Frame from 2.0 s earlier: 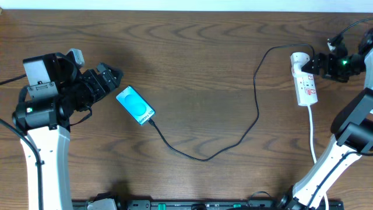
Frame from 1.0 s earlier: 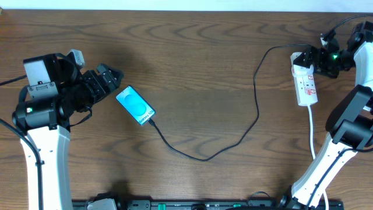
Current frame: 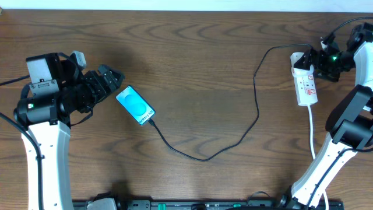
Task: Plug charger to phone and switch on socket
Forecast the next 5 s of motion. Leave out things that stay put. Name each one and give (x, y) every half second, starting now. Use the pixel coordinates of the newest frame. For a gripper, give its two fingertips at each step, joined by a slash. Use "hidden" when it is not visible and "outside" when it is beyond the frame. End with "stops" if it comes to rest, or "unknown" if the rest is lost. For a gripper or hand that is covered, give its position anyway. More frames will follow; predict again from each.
robot's right gripper: (295, 66)/(315, 75) (295, 67)/(314, 76) (291, 67)/(310, 76) (290, 67)/(310, 75) (289, 68)/(309, 77) (289, 69)/(308, 78) (312, 65)/(334, 78) (311, 57)/(343, 66) (311, 61)/(344, 69) stops

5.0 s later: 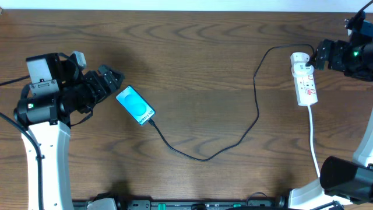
robot's left gripper: (103, 91)/(123, 76) (92, 105)/(116, 90) (97, 97)/(126, 96) (98, 108)/(128, 111) (103, 118)/(132, 120) stops
robot's right gripper: (311, 61)/(344, 69) (311, 61)/(344, 69) (311, 61)/(344, 69) (311, 61)/(344, 70) (311, 61)/(344, 70) (311, 61)/(344, 70) (311, 61)/(344, 70) (311, 61)/(344, 70) (298, 51)/(331, 55) (271, 59)/(303, 57) (269, 94)/(303, 87)

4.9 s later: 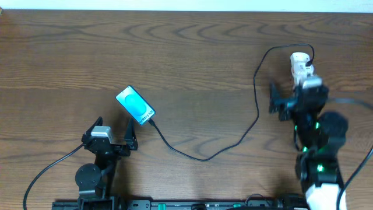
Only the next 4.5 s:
robot's right gripper: (271, 83)/(305, 76) (262, 124)/(293, 117) (267, 121)/(300, 116) (269, 121)/(302, 117) (277, 118)/(309, 120) stops

